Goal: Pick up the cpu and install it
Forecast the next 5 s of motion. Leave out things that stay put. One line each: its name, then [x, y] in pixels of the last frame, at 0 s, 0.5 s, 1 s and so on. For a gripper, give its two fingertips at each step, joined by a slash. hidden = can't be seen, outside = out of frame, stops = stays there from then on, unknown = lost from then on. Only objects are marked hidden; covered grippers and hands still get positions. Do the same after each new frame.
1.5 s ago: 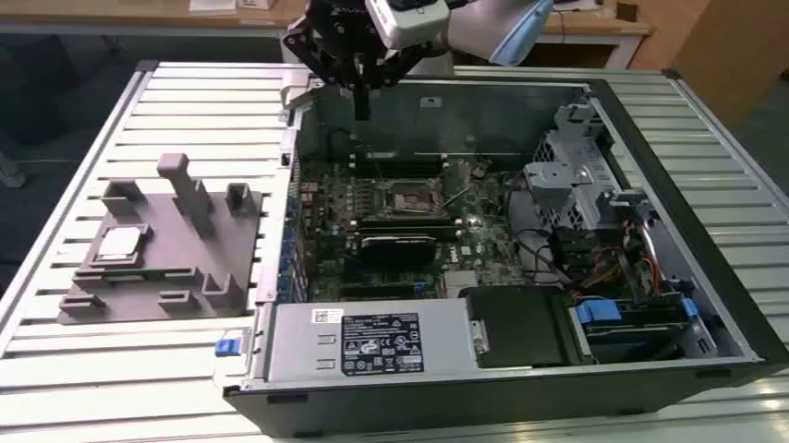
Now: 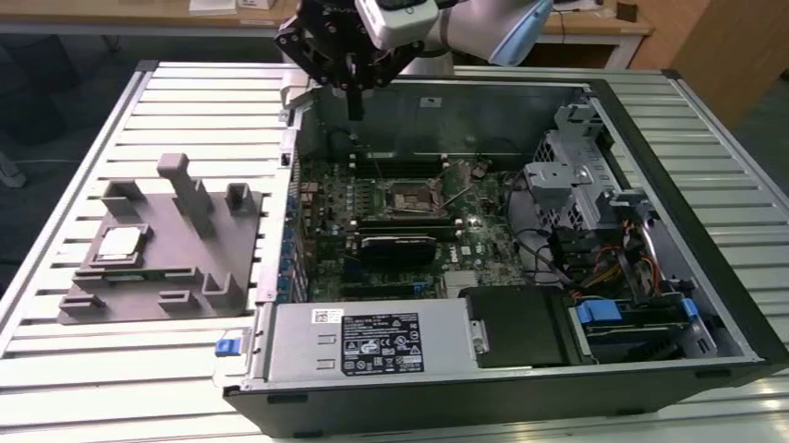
gripper: [358, 125]/[357, 125] [354, 125]/[354, 125] [351, 126]/[350, 125] [348, 126]/[348, 126] [345, 126]/[345, 126] [343, 126]/[342, 126] [341, 126]/[340, 126] [338, 126]/[337, 126] [335, 126]/[334, 126] [330, 126]/[329, 126] [325, 126]/[324, 126]

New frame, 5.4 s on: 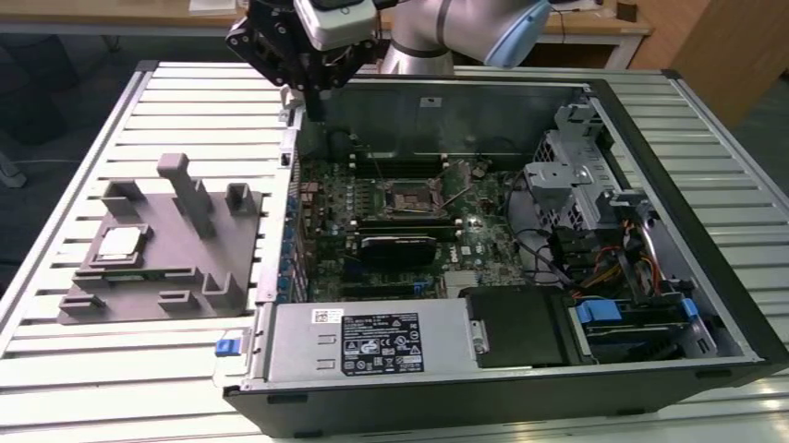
gripper: [320, 127]/[319, 127] [312, 127]/[311, 127] [305, 127]/[304, 127] [299, 127]/[298, 127] [293, 128]/[292, 128] [287, 128]/[286, 128] [281, 128]/[280, 128] [275, 129]/[274, 129] [268, 129]/[267, 129] [261, 129]/[260, 129] [254, 130]/[254, 130]

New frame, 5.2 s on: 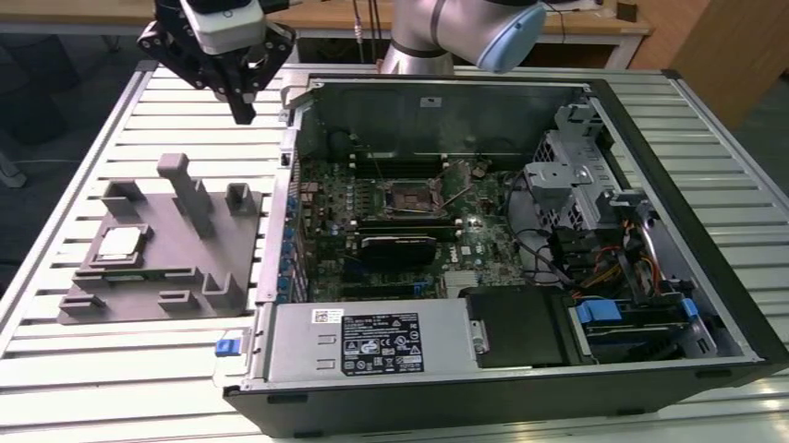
gripper: [251, 130]/[251, 130] [244, 130]/[244, 130] [235, 130]/[235, 130] [221, 131]/[221, 131] [208, 131]/[208, 131] [197, 131]/[196, 131] [186, 132]/[185, 132] [175, 132]/[175, 132] [164, 133]/[163, 133] [153, 133]/[153, 133] [143, 133]/[142, 133]

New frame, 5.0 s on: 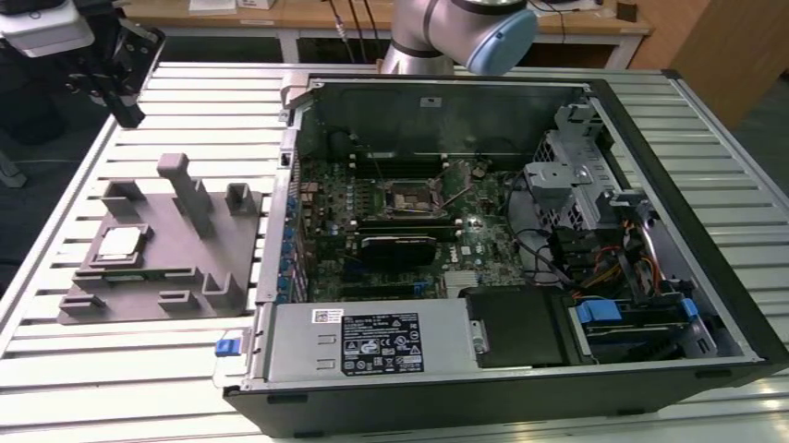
gripper: [143, 133]/[142, 133] [132, 134]/[131, 134] [121, 134]/[121, 134] [111, 135]/[110, 135] [100, 135]/[100, 135] [90, 135]/[90, 135] [78, 136]/[77, 136] [66, 137]/[66, 137] [59, 137]/[59, 137] stops

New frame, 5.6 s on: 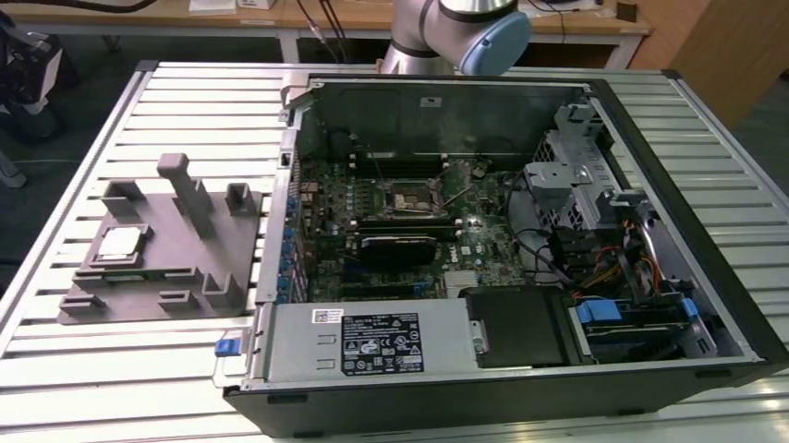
gripper: [58, 141]/[58, 141] [61, 145]/[61, 145] [66, 150]/[65, 150] [76, 157]/[64, 157] [90, 161]/[56, 161] [97, 166]/[51, 167] [98, 171]/[46, 173] [97, 177]/[46, 179] [101, 182]/[50, 184] [105, 187]/[55, 189] [109, 192]/[59, 194]

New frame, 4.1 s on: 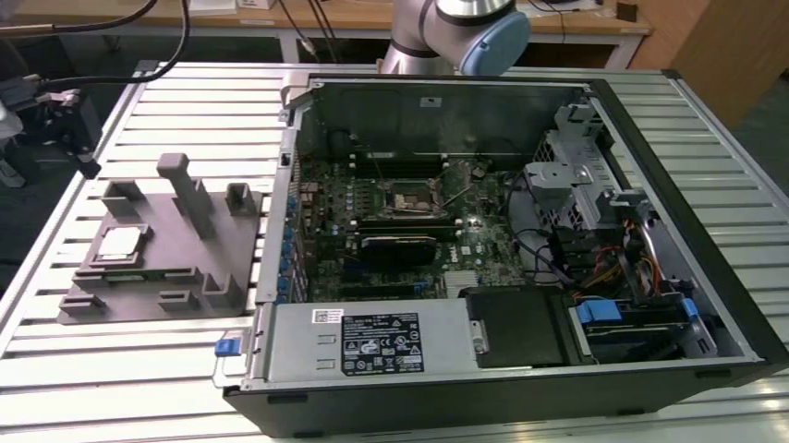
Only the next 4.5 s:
gripper: [102, 183]/[51, 185] [106, 188]/[56, 190] [109, 193]/[60, 195] [112, 197]/[63, 200] [114, 202]/[66, 206] [117, 206]/[69, 209] [120, 209]/[72, 213] [122, 212]/[75, 216] stops

